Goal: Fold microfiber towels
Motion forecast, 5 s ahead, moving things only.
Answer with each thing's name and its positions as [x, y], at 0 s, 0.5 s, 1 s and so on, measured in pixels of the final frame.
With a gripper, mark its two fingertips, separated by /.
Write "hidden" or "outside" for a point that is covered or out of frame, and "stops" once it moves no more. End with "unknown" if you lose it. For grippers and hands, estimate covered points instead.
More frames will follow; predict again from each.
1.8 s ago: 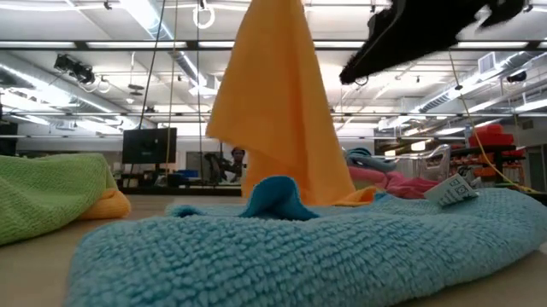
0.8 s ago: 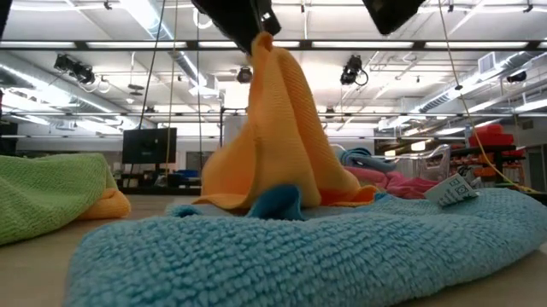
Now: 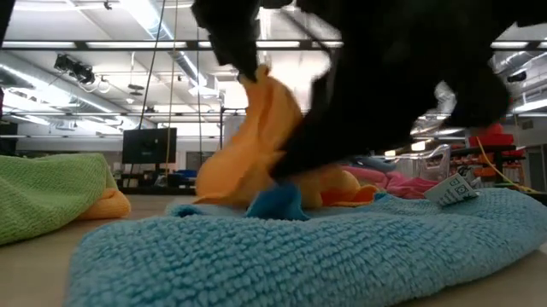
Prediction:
orange microfiber towel: [278, 158] [330, 159] [332, 177] [332, 177] [332, 177] [336, 178] [336, 169] [335, 144] [319, 132] [310, 134] [309, 135]
robot's left gripper: [255, 82]/[255, 81] [211, 79]/[210, 78] [240, 96]/[237, 92] [264, 143]/[242, 153] [271, 166]/[248, 181] [288, 184]/[269, 197] [323, 153]/[321, 155] [361, 33]/[361, 34] outside [292, 13]/[292, 13] [281, 21]/[281, 21]
robot's right gripper: [279, 172]/[278, 161] [354, 133]/[352, 116] [394, 125]/[388, 113] [398, 113]/[392, 105] [398, 115]/[392, 108] [394, 111]/[389, 105] [415, 113]/[402, 108] [413, 98]/[398, 95] [389, 116]/[386, 116] [346, 103]/[352, 111] [340, 156]/[354, 155]

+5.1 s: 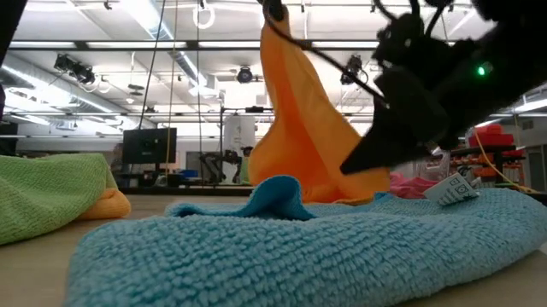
orange microfiber towel: [309, 135] [289, 126] [305, 121] [320, 115] [337, 98] [354, 80] [350, 38] [368, 136] [364, 172] [350, 186] [350, 187]
robot's left gripper: [281, 21]/[281, 21] [254, 16]/[255, 16] [242, 15]/[242, 15] [243, 5]/[243, 5] outside outside outside [258, 66]/[258, 65] [256, 125]/[256, 125] [244, 144]/[245, 144] [245, 144]/[246, 143]
robot's right gripper: [344, 171]/[359, 170] [360, 196]/[373, 192] [363, 204]/[367, 202] [411, 88]/[411, 88] [448, 3]/[448, 3] outside outside [487, 84]/[487, 85] [442, 151]/[441, 151] [425, 141]/[421, 142] [365, 104]/[358, 110]

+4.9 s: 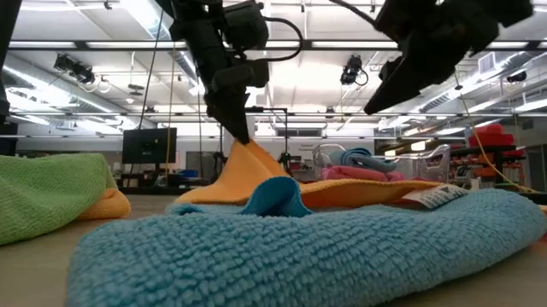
orange microfiber towel: [350, 187] [350, 187] [362, 184] [374, 182] [390, 186] [399, 189] [407, 190] [413, 192] stops
robot's left gripper: [246, 144]/[247, 143] [247, 142]/[246, 142] [299, 105]/[299, 104] [340, 111]/[341, 110] [385, 143]/[386, 143] [423, 158]/[424, 157] [425, 158]/[427, 157] [426, 150]/[429, 150] [424, 135]/[451, 131] [307, 167]/[314, 169] [264, 188]/[256, 194]
robot's right gripper: [374, 105]/[366, 112] [316, 125]/[310, 127] [402, 100]/[391, 103] [454, 51]/[440, 63] [462, 46]/[447, 56] outside/[462, 13] outside/[474, 7] outside/[474, 5] outside/[478, 6] [529, 17]/[496, 37] [522, 15]/[491, 35]

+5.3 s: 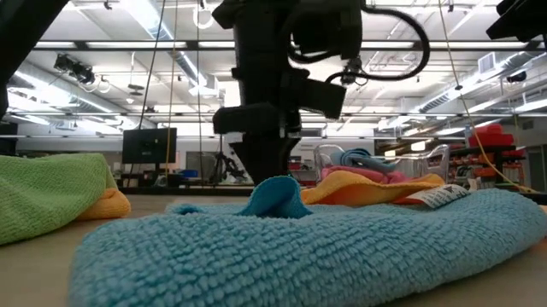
orange microfiber towel: [414, 194] [414, 194] [410, 181] [410, 159] [429, 157] [448, 162] [461, 175] [463, 185] stops
robot's left gripper: [279, 197]/[271, 206] [288, 202]/[285, 209] [315, 142]/[314, 142] [380, 88]/[380, 88] [456, 83]/[457, 83] [478, 99]/[482, 98] outside outside [532, 111]/outside [451, 136]/[431, 166] [456, 169]/[430, 201]
robot's right gripper: [522, 14]/[491, 35] [520, 13]/[490, 33] [525, 35]/[494, 52] [518, 125]/[488, 131] outside outside outside/[535, 13] outside/[522, 12] outside/[522, 13] outside/[517, 14] outside/[517, 15]

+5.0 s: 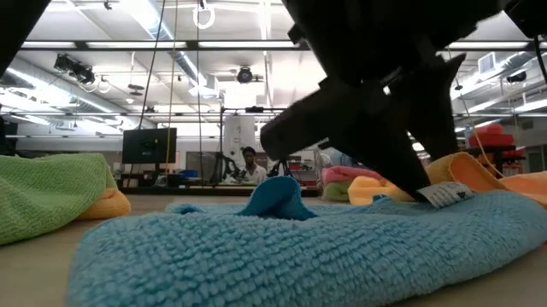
orange microfiber towel: [462, 186] [462, 186] [448, 179] [440, 182] [435, 186] [429, 180] stops
robot's left gripper: [456, 169]/[430, 201] [448, 185]/[442, 194] [406, 172]/[406, 172] [359, 181]/[358, 182] [320, 184]/[317, 186] [317, 161]/[315, 163] [306, 167]/[303, 168] [306, 167]/[304, 168] [309, 151]/[290, 160] [348, 120]/[345, 131] [353, 188]/[352, 192]
robot's right gripper: outside/[517, 15] outside/[512, 17] [541, 92]/[505, 102] [545, 184]/[502, 185] outside [447, 131]/[434, 131] [410, 192]/[410, 186] [469, 188]/[465, 184] [429, 158]/[427, 156] [435, 151]/[430, 150] [447, 157]/[441, 154]

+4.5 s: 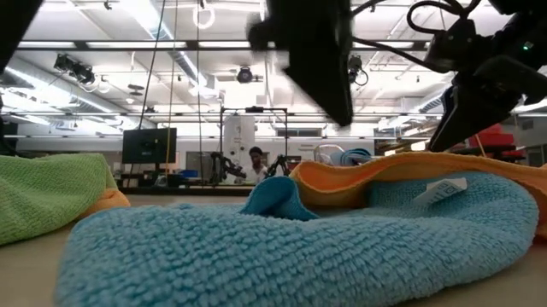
orange microfiber towel: [426, 180] [426, 180] [426, 180] [426, 180] [426, 180] [426, 180] [426, 180] [427, 183] [428, 187] [429, 190] [429, 192]
robot's left gripper: [348, 120]/[345, 131] [353, 188]/[352, 192] [331, 194]/[327, 198] [327, 195]/[324, 198] [318, 196]/[315, 199] [317, 197]/[313, 199] [315, 197]/[312, 199] [306, 194]/[303, 196] stops
robot's right gripper: [435, 151]/[430, 150] [447, 157]/[441, 154] [420, 169]/[413, 167] [454, 177]/[450, 178] [458, 175]/[459, 182] [458, 192]/[459, 200] [449, 194]/[450, 196] [449, 174]/[449, 174] [473, 169]/[473, 169] [476, 196]/[476, 197] [477, 189]/[477, 191]

